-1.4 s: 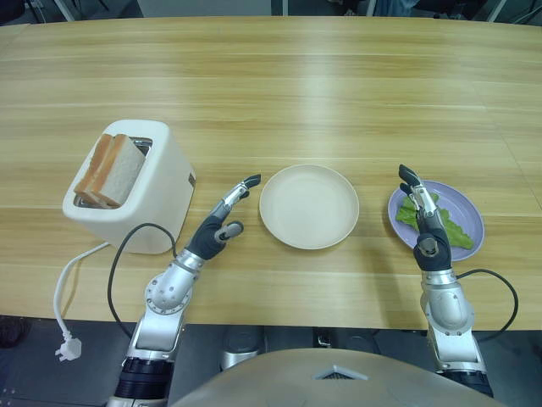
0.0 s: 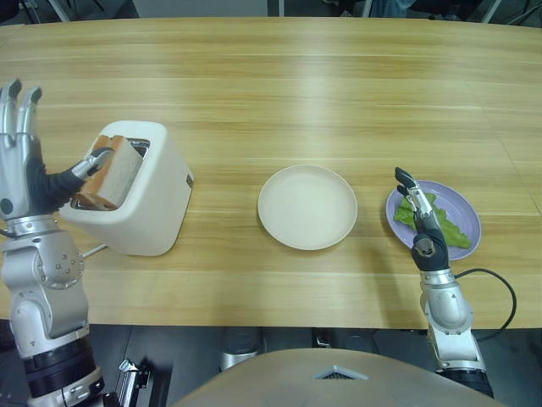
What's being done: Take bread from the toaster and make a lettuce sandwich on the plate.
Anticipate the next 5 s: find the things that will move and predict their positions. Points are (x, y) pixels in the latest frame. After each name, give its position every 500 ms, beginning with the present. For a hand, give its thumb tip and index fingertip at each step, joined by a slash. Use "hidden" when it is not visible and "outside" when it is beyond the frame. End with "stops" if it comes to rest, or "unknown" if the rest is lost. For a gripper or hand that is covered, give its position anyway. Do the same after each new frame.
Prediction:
white bread slice: (102, 170) (102, 170) (102, 170) (106, 169) (121, 166) (109, 166) (102, 139) (87, 77) (167, 49) (279, 134) (319, 202)
white bread slice: (119, 173) (119, 173) (119, 173) (126, 173) (150, 172) (134, 172) (134, 170) (124, 170) stops
green lettuce leaf: (430, 220) (430, 220) (430, 220) (430, 220) (431, 220) (434, 219) (434, 215) (438, 215) (440, 197) (435, 157) (379, 145)
purple plate: (436, 220) (436, 220) (436, 220) (436, 220) (436, 220) (437, 221) (444, 223) (452, 220) stops
left robot hand: (112, 150)/(39, 89) (106, 160)/(39, 113) (101, 170)/(39, 136) (105, 179)/(49, 153) (133, 181)/(91, 150) (112, 176)/(90, 165) (98, 145)/(72, 134) (73, 77)/(39, 61) (146, 33)/(111, 13) (267, 119)/(246, 101) (311, 193)/(300, 178)
right robot hand: (424, 245)/(396, 169) (430, 235)/(411, 166) (436, 225)/(427, 164) (438, 217)/(439, 165) (425, 219)/(445, 180) (427, 224)/(455, 188) (418, 231)/(438, 200) (434, 223)/(440, 205) (445, 205)/(444, 189) (446, 172)/(443, 147) (392, 163)/(386, 134)

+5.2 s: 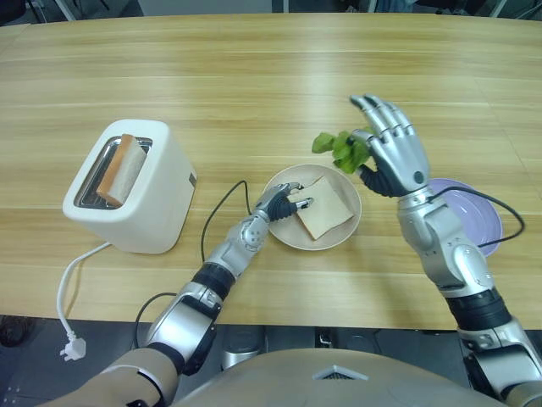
white bread slice: (321, 208) (309, 210) (297, 213) (285, 215) stops
white bread slice: (123, 170) (123, 170) (123, 170) (123, 170) (123, 169) (121, 161) (138, 143) (266, 126) (310, 209) (291, 197) (290, 203)
green lettuce leaf: (344, 149) (323, 169) (303, 189) (282, 209) (287, 208) stops
beige plate: (309, 207) (300, 208) (291, 209) (282, 210) stops
left robot hand: (313, 200)/(301, 185) (261, 177)/(227, 136) (209, 154)/(153, 87) (158, 131)/(79, 38) (135, 168)/(83, 137) (132, 162)/(102, 151) (140, 125)/(122, 109) (258, 103)/(255, 83) (304, 190)/(306, 177) (285, 177)/(282, 168) (281, 185)/(276, 178)
right robot hand: (358, 168)/(350, 138) (333, 188)/(327, 157) (309, 209)/(303, 177) (284, 229)/(280, 196) (292, 220)/(294, 165) (321, 205)/(326, 129) (337, 221)/(340, 141) (324, 282)/(320, 193) (308, 289)/(300, 214) (297, 279)/(292, 220) (293, 270)/(289, 215)

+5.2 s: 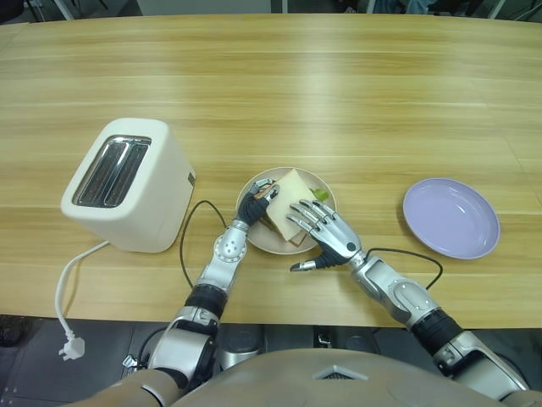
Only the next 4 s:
white bread slice: (290, 215) (297, 215) (306, 216) (312, 216) (312, 215) (310, 189) (310, 171) (314, 170) (316, 170)
white bread slice: (290, 203) (294, 205) (305, 205) (313, 203) (313, 203) (310, 179) (310, 161) (314, 159) (316, 159)
green lettuce leaf: (292, 208) (298, 209) (308, 208) (314, 207) (314, 207) (311, 182) (311, 165) (315, 164) (317, 163)
beige plate: (286, 210) (293, 212) (302, 211) (308, 210) (309, 209) (306, 186) (306, 168) (309, 166) (311, 165)
left robot hand: (278, 187)/(273, 181) (249, 175)/(218, 113) (241, 172)/(222, 120) (251, 222)/(254, 204) (273, 264)/(281, 253) (283, 240)/(289, 229) (273, 229)/(280, 202) (258, 243)/(270, 190) (249, 252)/(263, 183)
right robot hand: (290, 269)/(287, 216) (297, 262)/(294, 216) (331, 221)/(326, 191) (349, 248)/(339, 234) (335, 277)/(326, 266) (324, 241)/(318, 229) (350, 234)/(338, 204) (397, 257)/(373, 199) (425, 271)/(395, 197)

